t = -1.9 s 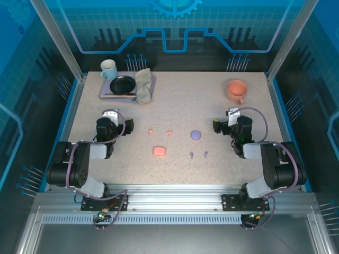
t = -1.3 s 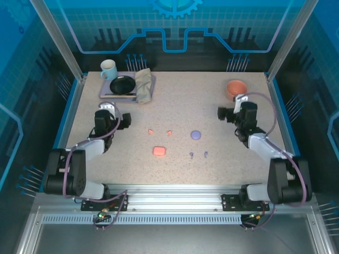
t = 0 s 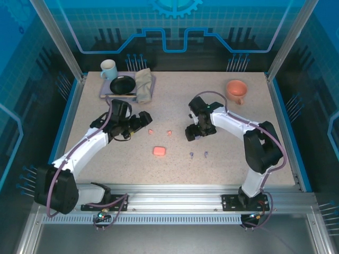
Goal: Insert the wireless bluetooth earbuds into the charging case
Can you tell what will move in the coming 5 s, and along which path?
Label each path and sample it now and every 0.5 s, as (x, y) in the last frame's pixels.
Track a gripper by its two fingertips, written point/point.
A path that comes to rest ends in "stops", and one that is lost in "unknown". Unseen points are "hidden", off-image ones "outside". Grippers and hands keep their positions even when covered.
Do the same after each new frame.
purple round charging case: (196, 135) (196, 135) (196, 135) (196, 135) (196, 135) (196, 136) (198, 135) (199, 132) (201, 129) (202, 127) (199, 126)
robot's left gripper: (135, 130)/(150, 121) (145, 126)/(160, 117) (150, 124)/(166, 116) (151, 124)/(166, 116) (151, 124)/(166, 116) (153, 124)/(168, 116) (162, 125)/(176, 116) (177, 131)/(189, 123) (188, 133)/(196, 127) (193, 132)/(200, 128) (196, 131)/(202, 127)
robot's right gripper: (191, 138)/(205, 134) (191, 137)/(203, 133) (190, 137)/(202, 133) (191, 138)/(202, 135) (191, 138)/(201, 135) (191, 137)/(200, 136) (194, 134)/(202, 137) (197, 130)/(202, 136) (198, 126)/(203, 133) (197, 124)/(202, 130) (198, 122)/(202, 129)

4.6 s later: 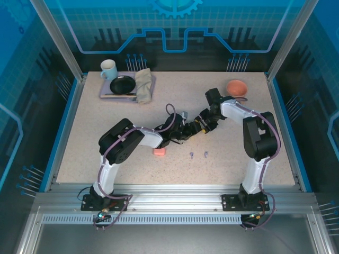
purple round charging case: (202, 127) (198, 125) (197, 125) (195, 126) (193, 127) (192, 128) (192, 128) (191, 129) (190, 130) stops
robot's left gripper: (195, 132)/(201, 128) (194, 132)/(201, 128) (184, 122)/(196, 117) (165, 115)/(178, 108) (165, 116)/(178, 109) (163, 115)/(177, 108) (158, 112)/(171, 105) stops
robot's right gripper: (197, 124)/(202, 130) (199, 120)/(204, 128) (200, 114)/(210, 124) (194, 113)/(205, 121) (187, 122)/(197, 128) (190, 119)/(203, 124) (183, 116)/(197, 118) (182, 124)/(194, 126) (182, 127)/(195, 129) (182, 124)/(196, 125) (182, 130)/(195, 130)

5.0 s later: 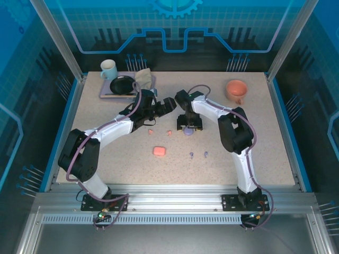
purple round charging case: (189, 131) (189, 131) (189, 131) (191, 131) (194, 132) (199, 128) (200, 125) (199, 122) stops
robot's left gripper: (160, 111)/(174, 104) (160, 110)/(173, 103) (160, 110)/(173, 103) (160, 110)/(173, 103) (162, 111)/(175, 104) (177, 125)/(189, 118) (184, 130)/(193, 124) (188, 130)/(195, 125) (192, 128)/(198, 123) (192, 126)/(198, 122) (179, 119)/(190, 112)
robot's right gripper: (182, 130)/(195, 130) (182, 132)/(194, 131) (182, 132)/(194, 132) (183, 132)/(192, 132) (190, 131)/(198, 133) (196, 126)/(202, 131) (197, 123)/(203, 128) (197, 120)/(202, 126) (196, 119)/(201, 124) (195, 118)/(203, 125) (192, 107)/(203, 114)

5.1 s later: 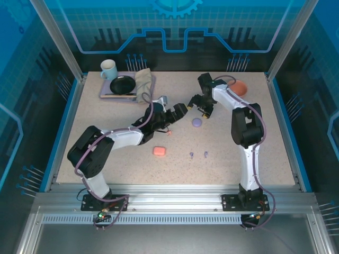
purple round charging case: (197, 123) (193, 123) (192, 123) (192, 123) (191, 125) (188, 129) stops
robot's left gripper: (175, 116)/(186, 108) (167, 117)/(179, 110) (166, 117)/(178, 109) (164, 115)/(176, 108) (165, 114)/(177, 106) (164, 114)/(177, 106) (159, 111)/(172, 103) stops
robot's right gripper: (191, 109)/(202, 116) (190, 116)/(201, 122) (185, 124)/(197, 129) (182, 110)/(194, 113) (183, 118)/(194, 121) (182, 122)/(195, 125) (179, 122)/(194, 121) (181, 131)/(194, 128) stops

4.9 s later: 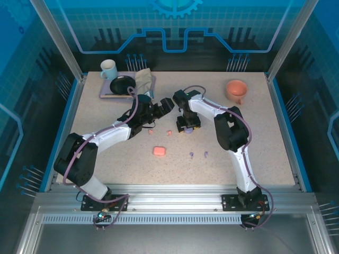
purple round charging case: (189, 129) (189, 129) (193, 129) (199, 129) (201, 128) (201, 128) (201, 128) (201, 128) (201, 128) (201, 127) (199, 123)
robot's left gripper: (159, 112)/(172, 104) (160, 112)/(172, 104) (162, 112)/(174, 104) (168, 116)/(180, 108) (173, 119)/(184, 112) (173, 119)/(184, 112) (173, 119)/(184, 112) (173, 119)/(184, 112) (175, 123)/(187, 116) (177, 127)/(189, 120) (182, 130)/(193, 125)
robot's right gripper: (183, 132)/(194, 129) (184, 132)/(192, 130) (187, 131)/(195, 130) (196, 129)/(203, 131) (196, 128)/(206, 131) (196, 128)/(206, 131) (197, 128)/(205, 131) (197, 128)/(205, 131) (197, 127)/(204, 130) (197, 126)/(205, 129) (195, 122)/(202, 125)

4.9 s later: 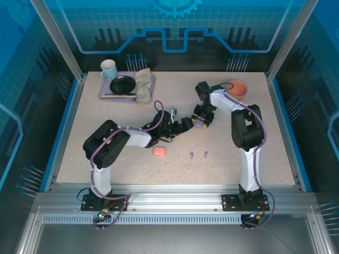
robot's left gripper: (182, 130)/(193, 124) (185, 129)/(194, 124) (191, 127)/(198, 123) (192, 126)/(198, 122) (188, 129)/(196, 124) (185, 119)/(193, 113) (180, 118)/(187, 112) (179, 119)/(187, 113) (178, 120)/(187, 114) (181, 126)/(190, 120) (189, 126)/(198, 120)
robot's right gripper: (195, 122)/(202, 126) (194, 120)/(200, 124) (194, 119)/(200, 124) (195, 120)/(199, 123) (194, 118)/(202, 124) (188, 111)/(199, 118) (187, 118)/(198, 124) (188, 121)/(199, 126) (190, 121)/(197, 125) (195, 120)/(202, 124) (198, 115)/(205, 119)

